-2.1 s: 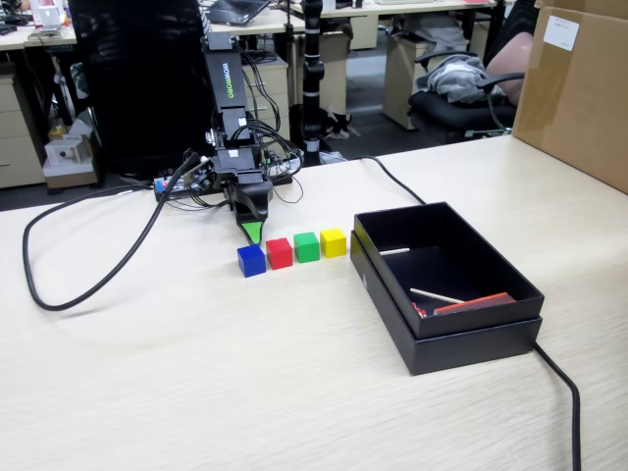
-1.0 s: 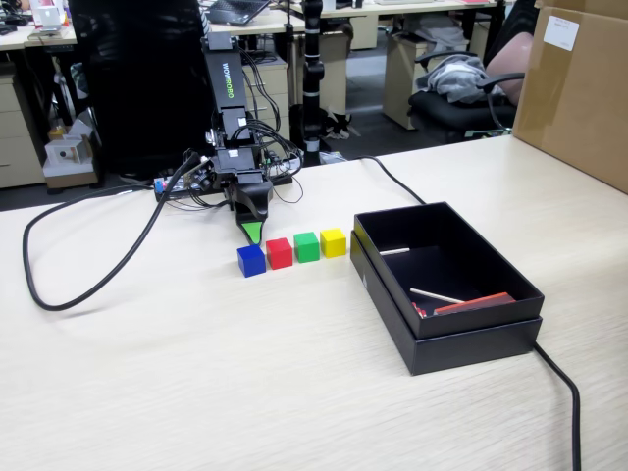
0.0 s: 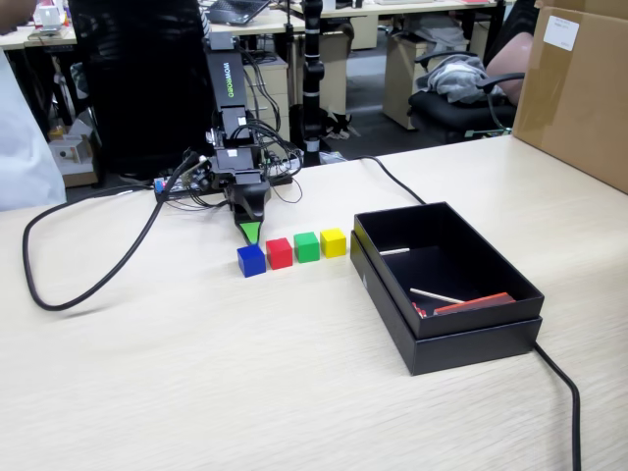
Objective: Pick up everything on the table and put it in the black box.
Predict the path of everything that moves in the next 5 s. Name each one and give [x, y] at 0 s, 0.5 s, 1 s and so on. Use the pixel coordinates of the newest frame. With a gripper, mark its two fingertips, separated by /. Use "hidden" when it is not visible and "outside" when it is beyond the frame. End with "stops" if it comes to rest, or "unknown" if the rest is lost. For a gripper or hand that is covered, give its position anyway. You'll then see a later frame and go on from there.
blue cube: [251, 260] [251, 260] [251, 260] [251, 259] [274, 211] [403, 214] [406, 261] [412, 266] stops
red cube: [279, 253] [279, 253] [279, 253] [279, 253] [279, 253] [279, 253] [279, 253] [279, 253] [279, 253] [279, 253] [319, 242]
robot gripper: [254, 244]/[257, 220] [244, 240]/[249, 235] [248, 254]/[256, 267] [249, 260]/[251, 275] [268, 214]/[279, 226] [396, 210]/[419, 223] [397, 250]/[418, 263] [333, 200]/[355, 199] [283, 216]/[295, 227] [276, 248]/[282, 267] [314, 242]/[326, 258]

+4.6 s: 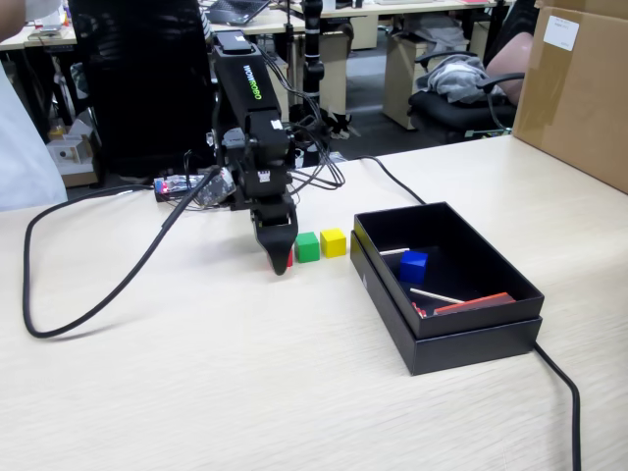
red cube: [279, 253] [329, 239] [380, 226] [421, 222] [421, 251] [423, 258] stops
green cube: [306, 247] [306, 247] [306, 247] [306, 247] [306, 247] [306, 247] [306, 247] [306, 247] [306, 247] [333, 225] [359, 202]
robot gripper: [275, 254]/[280, 275] [323, 238]/[337, 254] [372, 223]/[395, 234] [411, 217]/[440, 226] [403, 246]/[440, 256] [344, 219]/[378, 224] [300, 203]/[323, 211] [286, 218]/[303, 234] [300, 246]/[311, 261] [324, 229]/[337, 239] [347, 211]/[364, 218]

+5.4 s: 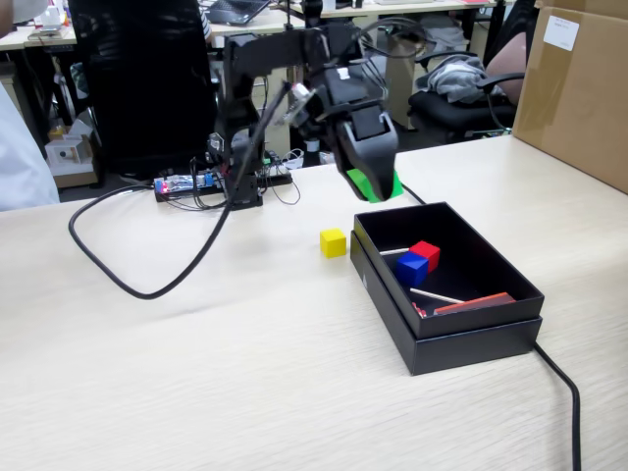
green cube: [381, 184] [417, 238] [419, 246] stops
yellow cube: [333, 242] [333, 242] [333, 242] [333, 242] [333, 242] [333, 242] [333, 242] [333, 242] [363, 236] [394, 230] [419, 228]
robot gripper: [366, 197]/[385, 200] [402, 241]/[425, 251] [374, 232]/[405, 242] [304, 195]/[317, 199] [313, 213]/[323, 219] [322, 231]/[329, 239] [327, 240]/[332, 251] [328, 243]/[332, 257] [357, 237]/[367, 249] [387, 230]/[402, 240] [409, 227]/[431, 235]

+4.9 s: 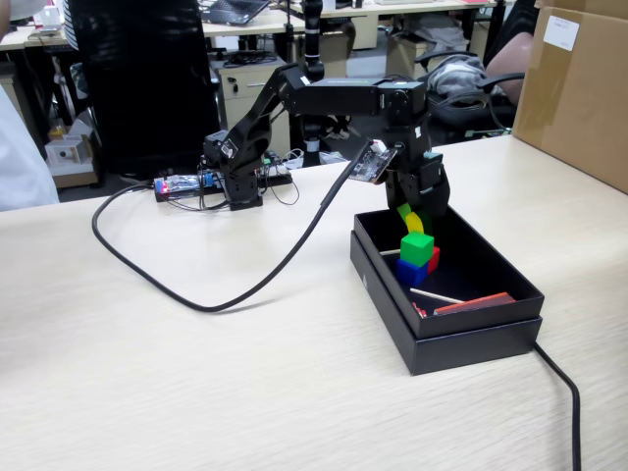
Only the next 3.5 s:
yellow cube: [419, 225] [421, 239] stops
robot gripper: [410, 225]/[430, 234] [404, 235]/[438, 240] [353, 132]/[380, 94] [268, 193]/[276, 172] [266, 228]/[276, 207] [266, 243]/[274, 219] stops

